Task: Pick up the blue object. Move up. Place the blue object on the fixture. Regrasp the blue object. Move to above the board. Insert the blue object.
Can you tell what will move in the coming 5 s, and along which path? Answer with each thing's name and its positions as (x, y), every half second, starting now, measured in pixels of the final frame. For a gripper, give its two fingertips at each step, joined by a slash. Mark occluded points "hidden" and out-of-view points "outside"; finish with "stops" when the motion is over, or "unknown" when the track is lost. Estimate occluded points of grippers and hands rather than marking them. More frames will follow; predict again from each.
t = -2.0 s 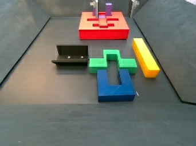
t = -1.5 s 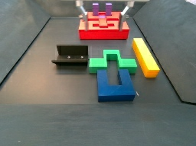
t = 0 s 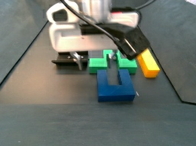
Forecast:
blue U-shaped block: (116, 86) (116, 86) (116, 86) (116, 86) (115, 85) (114, 81) (114, 76) (113, 72) (114, 70) (96, 52) (81, 52)
gripper: (81, 67)/(107, 66) (87, 72)/(113, 71) (87, 76)/(111, 76) (88, 77)/(112, 76) (95, 75)/(105, 75) (94, 74)/(104, 74) (93, 72)/(103, 72) (92, 63)/(103, 62) (91, 61)/(103, 60) (76, 42)/(89, 43) (63, 38)/(76, 40)

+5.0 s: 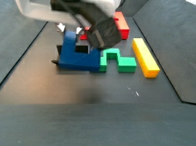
blue U-shaped block: (81, 52) (74, 45) (68, 39) (68, 38) (66, 40) (67, 43) (69, 46) stops
gripper: (63, 38)/(76, 40) (53, 28)/(65, 30) (49, 25)/(62, 26) (50, 26)/(62, 26) (50, 27)/(60, 27) (50, 34)/(60, 35) (55, 36)/(65, 37) (47, 35)/(69, 36) (35, 19)/(60, 22) (38, 11)/(63, 17) (37, 16)/(60, 19)

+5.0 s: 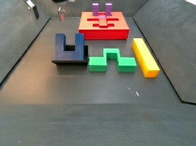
blue U-shaped block: (70, 47) (70, 47) (70, 47) (71, 47) (73, 47) (73, 47) (73, 47) (73, 47) (73, 47) (76, 46) (75, 45)
gripper: (37, 16)/(60, 19) (39, 20)/(63, 21) (47, 22)/(71, 24) (48, 31)/(71, 35) (52, 36)/(76, 39) (49, 35)/(72, 38) (51, 39)/(74, 41) (52, 39)/(75, 39) (54, 40)/(76, 39) (61, 40)/(71, 40) (60, 38)/(70, 38)

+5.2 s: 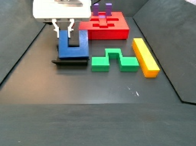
blue U-shaped block: (73, 45) (71, 43) (66, 30) (59, 0) hidden hidden hidden hidden hidden hidden (101, 3)
gripper: (58, 38)/(68, 38) (57, 36)/(67, 37) (50, 20)/(62, 20) outside outside outside outside outside outside outside outside

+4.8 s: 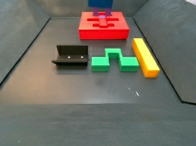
blue U-shaped block: (100, 0) (102, 8) (102, 14) (100, 13) (102, 11) (102, 10) (101, 8) (101, 8) (102, 9) (103, 11) (104, 14)
gripper: outside outside/(103, 0) (89, 6)/(97, 6) (87, 6)/(96, 6) (88, 3)/(96, 3) (87, 2)/(96, 2) outside/(96, 0) outside/(95, 0) (88, 1)/(97, 1) (90, 4)/(98, 4) (90, 6)/(99, 6)

